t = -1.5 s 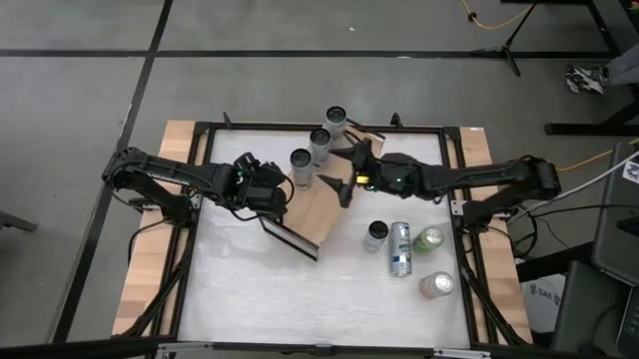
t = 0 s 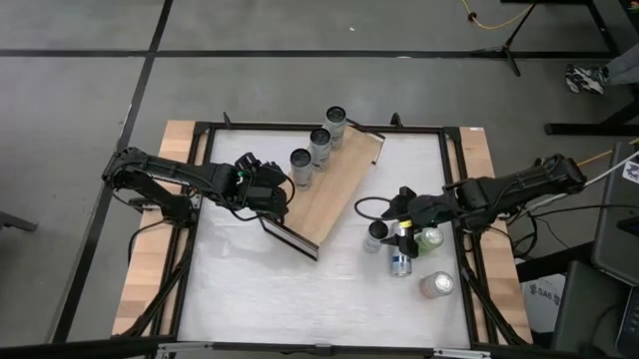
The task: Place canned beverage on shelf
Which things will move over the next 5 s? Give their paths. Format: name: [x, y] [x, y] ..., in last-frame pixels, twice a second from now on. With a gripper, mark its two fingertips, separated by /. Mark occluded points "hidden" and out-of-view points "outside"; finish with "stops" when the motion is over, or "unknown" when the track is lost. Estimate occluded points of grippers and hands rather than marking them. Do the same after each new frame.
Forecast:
silver can with black lid: [374, 237] [374, 237] [374, 237] [374, 237] [374, 237] [374, 237] [371, 226] [361, 196] [357, 182] [354, 173] [350, 168]
robot's right gripper: [381, 241]/[383, 217] [380, 241]/[383, 218] [376, 242]/[379, 220] [374, 245]/[377, 223] [370, 247]/[373, 225] [368, 245]/[371, 230] [367, 252]/[366, 235] [357, 211]/[356, 192] [350, 182]/[351, 165] [346, 179]/[348, 162] [343, 178]/[345, 158]

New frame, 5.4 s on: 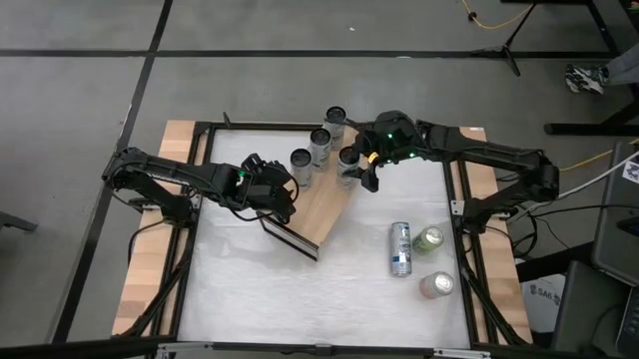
robot's left gripper: [280, 172]/[293, 190] [283, 180]/[294, 198] [310, 189]/[321, 207] [339, 191]/[351, 208] [339, 179]/[353, 195] [341, 176]/[355, 192] [344, 181]/[358, 197] [354, 181]/[366, 199] [354, 146]/[366, 165] [335, 142]/[348, 153] [333, 140]/[345, 152]
robot's right gripper: [343, 174]/[346, 154] [358, 163]/[360, 140] [375, 177]/[375, 153] [371, 196]/[370, 174] [364, 197]/[363, 174] [364, 196]/[362, 173] [364, 196]/[362, 173] [369, 187]/[368, 163] [370, 184]/[370, 160] [370, 188]/[370, 164] [358, 179]/[359, 155]

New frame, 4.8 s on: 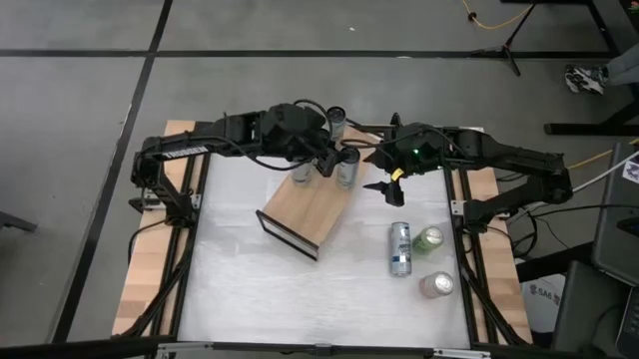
robot's left gripper: [335, 144]/[348, 155] [324, 132]/[335, 146] [318, 128]/[329, 143] [317, 130]/[328, 145] [317, 130]/[328, 145] [317, 130]/[328, 145] [318, 137]/[329, 153] stops
robot's right gripper: [365, 186]/[365, 163] [351, 163]/[357, 140] [344, 166]/[351, 143] [344, 167]/[351, 145] [343, 167]/[350, 146] [343, 171]/[345, 152] [348, 173]/[343, 155] [350, 167]/[345, 146] [350, 166]/[345, 141] [350, 163]/[347, 137] [350, 159]/[349, 133]

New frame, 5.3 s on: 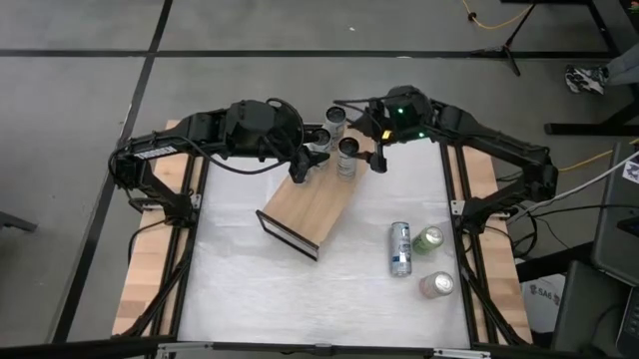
robot's right gripper: [349, 155]/[349, 129] [347, 148]/[353, 126] [341, 149]/[355, 127] [341, 147]/[355, 127] [337, 152]/[352, 132] [338, 155]/[352, 134] [341, 153]/[352, 138] [342, 157]/[347, 142] [349, 160]/[347, 143] [355, 156]/[351, 139] [354, 154]/[350, 137]

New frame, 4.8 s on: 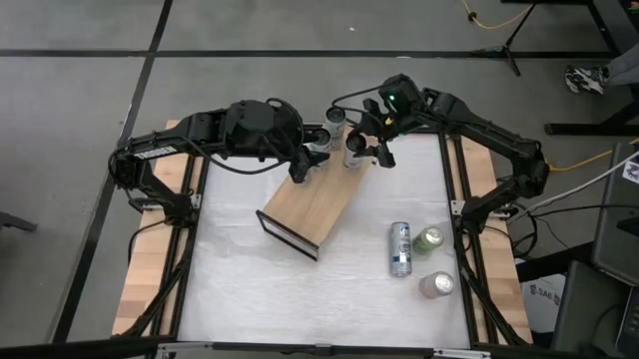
robot's right gripper: [354, 155]/[351, 138] [354, 153]/[350, 136] [354, 152]/[351, 129] [351, 149]/[348, 125] [350, 148]/[348, 124] [358, 146]/[357, 121] [373, 156]/[377, 137] [370, 166]/[384, 148] [350, 161]/[367, 144] [348, 164]/[363, 147] [347, 165]/[362, 148]

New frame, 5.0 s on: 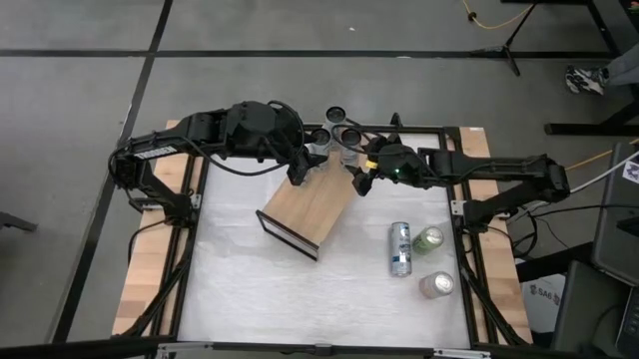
robot's right gripper: [347, 165]/[362, 148] [347, 164]/[365, 145] [345, 154]/[364, 138] [341, 154]/[361, 138] [339, 152]/[359, 138] [342, 147]/[354, 138] [349, 147]/[360, 135] [348, 149]/[356, 136] [348, 152]/[356, 136] [347, 153]/[356, 135] [346, 149]/[357, 128]

